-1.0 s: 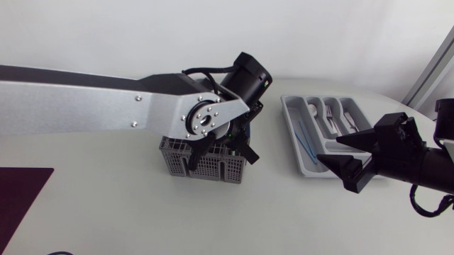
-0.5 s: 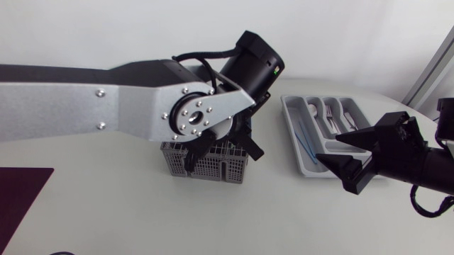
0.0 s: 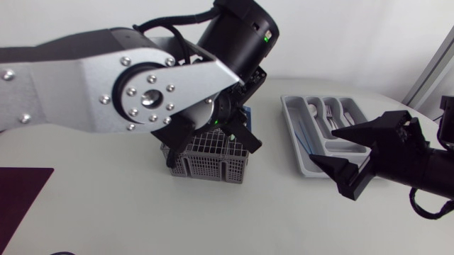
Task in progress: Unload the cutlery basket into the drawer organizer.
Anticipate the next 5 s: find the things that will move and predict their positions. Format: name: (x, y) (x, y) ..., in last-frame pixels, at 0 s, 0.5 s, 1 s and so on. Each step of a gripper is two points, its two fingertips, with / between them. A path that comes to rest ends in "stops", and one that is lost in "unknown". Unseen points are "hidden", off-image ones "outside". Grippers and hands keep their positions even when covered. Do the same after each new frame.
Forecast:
light green plastic spoon: (226, 130) (245, 123) (263, 124) (267, 123) (268, 124) (267, 125) (267, 126) hidden hidden hidden hidden
robot's left gripper: (227, 112)/(232, 116) (240, 109)/(245, 113) (252, 111)/(257, 114) (258, 113)/(263, 115) (259, 116)/(264, 119) (258, 119)/(263, 121) (256, 119)/(261, 122) (252, 114)/(268, 122) (238, 111)/(256, 120) (226, 123)/(247, 142) (223, 130)/(244, 151)
robot's right gripper: (307, 158)/(331, 134) (295, 166)/(322, 132) (275, 152)/(300, 123) (259, 136)/(278, 115) (260, 130)/(269, 120) (263, 126)/(265, 124) (263, 126)/(264, 125) (259, 130)/(259, 130) (269, 141)/(269, 140) (289, 215)/(291, 197) outside

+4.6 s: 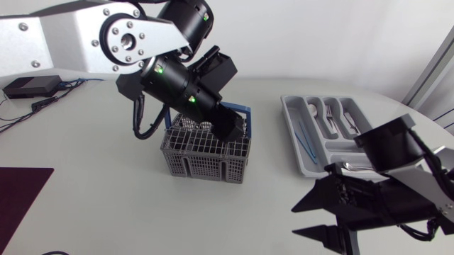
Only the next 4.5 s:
light green plastic spoon: hidden hidden hidden hidden (274, 217) (272, 225) (271, 232) (258, 248) (248, 249) hidden
robot's left gripper: (225, 126)/(246, 146) (223, 132)/(244, 152) (222, 134)/(244, 155) (223, 135)/(245, 156) (221, 140)/(242, 162) (220, 143)/(240, 165) (218, 144)/(238, 167) (216, 145)/(236, 169) (210, 139)/(230, 161) (206, 137)/(226, 159)
robot's right gripper: (292, 235)/(292, 213) outside outside outside (271, 220)/(273, 213) (288, 214)/(297, 190) (287, 234)/(294, 205) outside/(273, 228) outside/(247, 221) outside/(241, 223)

